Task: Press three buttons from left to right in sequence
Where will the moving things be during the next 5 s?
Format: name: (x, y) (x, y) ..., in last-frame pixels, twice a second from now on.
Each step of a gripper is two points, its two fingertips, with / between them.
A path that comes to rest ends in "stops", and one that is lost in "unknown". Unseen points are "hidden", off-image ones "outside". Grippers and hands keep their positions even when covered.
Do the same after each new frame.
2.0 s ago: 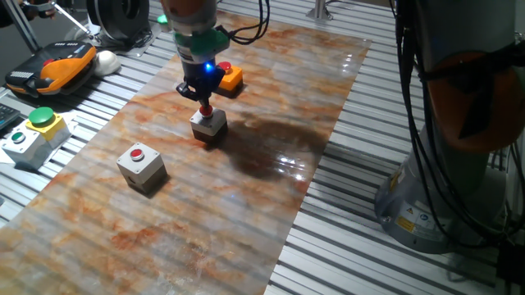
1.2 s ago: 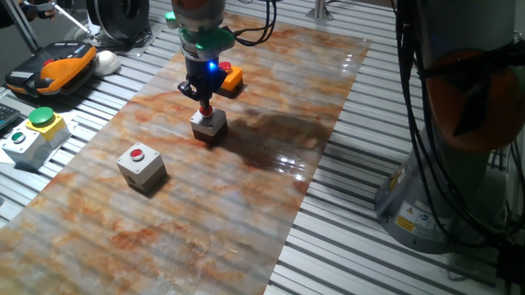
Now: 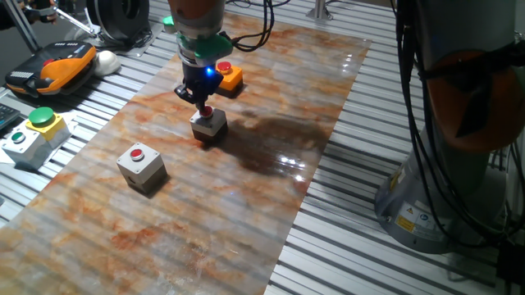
gripper: (202, 110)/(202, 110) (209, 109)/(209, 109) (197, 90)/(197, 90) (194, 88)/(194, 88) (191, 87)/(191, 87) (187, 88)/(187, 88) (186, 89)/(186, 89) (187, 94)/(187, 94) stops

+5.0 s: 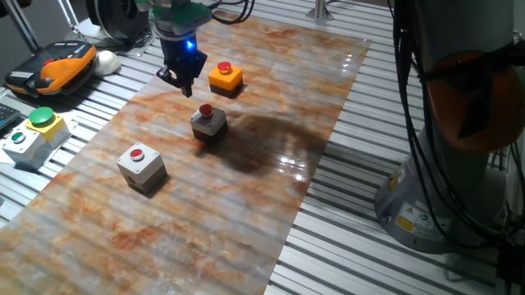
gripper: (187, 94)/(187, 94) (187, 94)/(187, 94) (187, 94)/(187, 94) (187, 95)/(187, 95) (186, 94)/(186, 94) (175, 96)/(175, 96) (164, 108)/(164, 108) (147, 117)/(147, 117) (141, 129)/(141, 129) (143, 138)/(143, 138) (140, 142)/(140, 142)

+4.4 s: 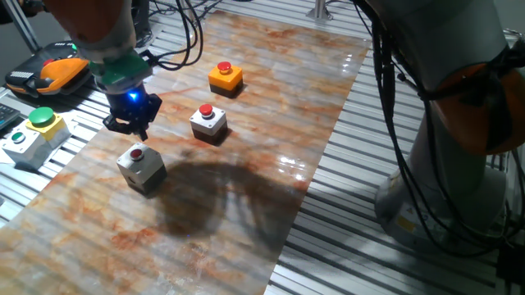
gripper: (143, 137)/(143, 137) (141, 141)/(141, 141) (139, 145)/(139, 145) (134, 148)/(146, 141) (133, 146)/(152, 134) (134, 147)/(153, 135) stops

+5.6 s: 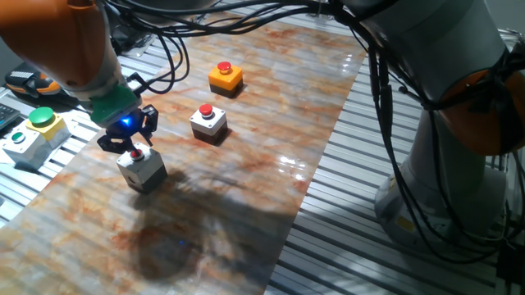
gripper: (137, 150)/(148, 143) (137, 151)/(148, 143) (137, 151)/(148, 144) (137, 152)/(147, 145) (136, 153)/(147, 145) (137, 152)/(148, 145) (135, 144)/(146, 137) (132, 136)/(144, 129) (134, 128)/(146, 121) (134, 122)/(146, 116) (143, 113)/(154, 107)

